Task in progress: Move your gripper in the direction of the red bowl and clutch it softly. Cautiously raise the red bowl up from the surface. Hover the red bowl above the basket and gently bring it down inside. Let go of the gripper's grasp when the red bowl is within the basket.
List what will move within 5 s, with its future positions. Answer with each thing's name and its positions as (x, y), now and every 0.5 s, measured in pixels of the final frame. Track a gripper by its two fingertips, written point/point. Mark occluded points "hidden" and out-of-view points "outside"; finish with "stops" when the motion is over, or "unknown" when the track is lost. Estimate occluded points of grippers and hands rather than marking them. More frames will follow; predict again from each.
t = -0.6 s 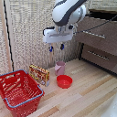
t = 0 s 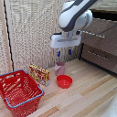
red bowl: (65, 81) (65, 81) (65, 81) (65, 81) (65, 81) (66, 78) (68, 71) (68, 63) (63, 55) (56, 50) (42, 54)
gripper: (70, 53)/(60, 55) (77, 62)/(67, 63) (77, 74)/(67, 75) (77, 81)/(68, 82) (76, 81)/(70, 82) (72, 81)/(72, 81) (75, 74)/(75, 74) (78, 61)/(78, 61) (77, 50)/(76, 50) (66, 49)/(65, 49) (52, 53)/(52, 53)

